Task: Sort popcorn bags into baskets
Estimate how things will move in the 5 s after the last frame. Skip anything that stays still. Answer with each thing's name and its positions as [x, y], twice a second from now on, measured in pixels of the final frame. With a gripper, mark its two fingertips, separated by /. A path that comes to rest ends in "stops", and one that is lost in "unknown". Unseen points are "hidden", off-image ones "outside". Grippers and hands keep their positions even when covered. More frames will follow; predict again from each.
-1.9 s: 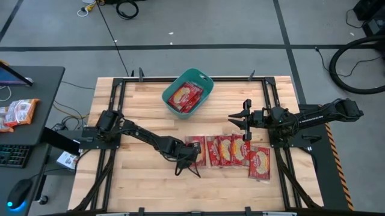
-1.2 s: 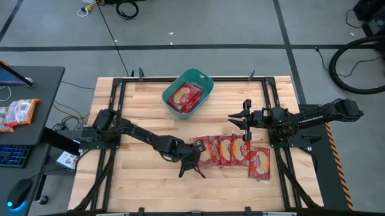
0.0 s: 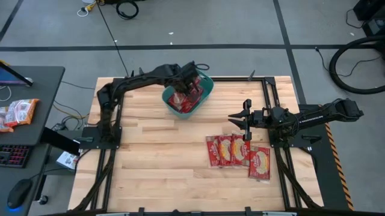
red popcorn bag: [217, 151] [217, 151] [217, 151] [217, 151] [217, 151] [217, 152] [218, 152] [216, 146] [212, 112] [194, 95] [187, 93]
robot's left gripper: [189, 92]/[190, 92] [187, 88]/[190, 91] [206, 113]/[204, 119] [212, 139]/[208, 144] [214, 148]/[209, 150] [214, 149]/[210, 151] [212, 150]/[211, 150] [210, 146]/[210, 146] [208, 113]/[207, 113] [190, 96]/[190, 96] [185, 96]/[186, 97]
robot's right gripper: [228, 119]/[228, 116] [228, 119]/[228, 116] [228, 119]/[228, 116] [228, 117]/[229, 114] [234, 117]/[234, 114] stops

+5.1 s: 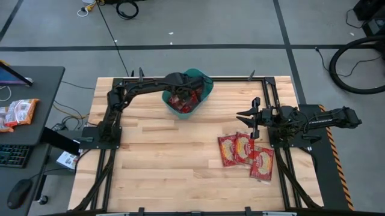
red popcorn bag: [229, 150] [229, 150] [229, 150] [229, 150] [228, 148] [227, 146] [226, 144] [209, 111] [193, 95] [187, 92] [187, 90]
red popcorn bag: [244, 149] [244, 149] [244, 149] [244, 149] [244, 147] [244, 146] [244, 144] [244, 141] stops
robot's left gripper: [185, 95]/[185, 96] [184, 92]/[187, 96] [211, 107]/[211, 113] [221, 137]/[217, 141] [226, 149]/[221, 152] [224, 150]/[222, 152] [220, 143]/[220, 143] [209, 111]/[209, 111] [185, 91]/[185, 91] [187, 87]/[188, 88] [204, 102]/[204, 107]

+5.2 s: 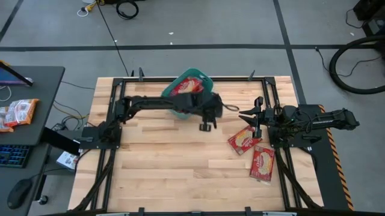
red popcorn bag: [244, 140] [245, 139] [245, 139] [247, 138] [236, 141] [223, 143] [210, 140] [213, 142] [216, 145] stops
robot's left gripper: [215, 112]/[214, 116] [227, 135]/[225, 139] [235, 145]/[231, 149] [233, 140]/[230, 144] [229, 144]/[229, 144] [211, 145]/[211, 145] [193, 146]/[193, 146] [215, 151]/[215, 152] [214, 148]/[211, 154] [212, 141]/[207, 145] [212, 143]/[208, 146]

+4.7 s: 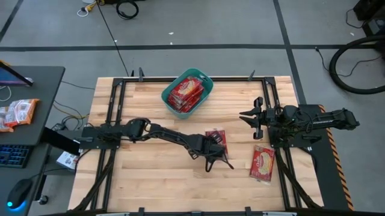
red popcorn bag: [217, 145] [219, 144] [218, 143] [210, 127] [214, 128] [215, 129] [215, 128] [215, 128] [216, 121] [218, 113] [208, 104]
robot's left gripper: [211, 141]/[206, 145] [212, 145]/[210, 146] [211, 142]/[211, 142] [210, 117]/[210, 117] [199, 92]/[199, 93] [210, 117]/[209, 122] [211, 130]/[208, 139] [209, 126]/[206, 133] [206, 128]/[205, 128] [209, 117]/[209, 117] [197, 96]/[197, 96]

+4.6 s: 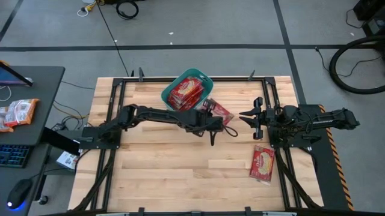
red popcorn bag: [218, 112] [205, 102] [193, 93] [186, 87] stops
red popcorn bag: [262, 164] [262, 164] [262, 164] [262, 164] [262, 164] [262, 164] [262, 164] [262, 164] [245, 158] [233, 150] [220, 142]
robot's left gripper: [208, 113]/[208, 113] [191, 93]/[191, 93] [181, 86]/[181, 87] [187, 91]/[189, 96] [199, 111]/[200, 117] [198, 118]/[198, 124] [192, 123]/[192, 128] [180, 117]/[180, 123] [170, 117]/[171, 123] [164, 116]/[165, 123] [160, 114]/[161, 121]
robot's right gripper: [239, 117]/[239, 114] [239, 117]/[239, 114] [239, 117]/[239, 114] [237, 119]/[237, 116] [229, 130]/[229, 127] [230, 138]/[230, 135] [246, 159]/[246, 156] [264, 168]/[265, 166] [247, 160]/[247, 157] [210, 137]/[211, 134] [200, 145]/[201, 139]

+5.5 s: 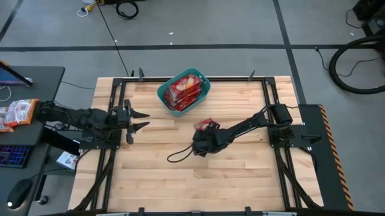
red popcorn bag: [207, 134] [209, 134] [209, 129] [204, 109] [197, 94] [187, 88] [182, 86] stops
robot's left gripper: [150, 115]/[151, 121] [146, 115]/[147, 121] [147, 119]/[148, 125] [149, 121]/[149, 127] [150, 122]/[151, 128] [151, 125]/[151, 131] [151, 124]/[151, 130] [151, 124]/[151, 130] [151, 124]/[151, 130] [151, 123]/[151, 129] [151, 121]/[151, 127]
robot's right gripper: [202, 140]/[205, 132] [207, 140]/[209, 136] [209, 136]/[209, 136] [202, 116]/[202, 116] [193, 99]/[193, 99] [187, 93]/[187, 93] [186, 92]/[185, 90] [194, 92]/[191, 87] [198, 84]/[196, 78] [193, 96]/[193, 90] [199, 108]/[200, 103]

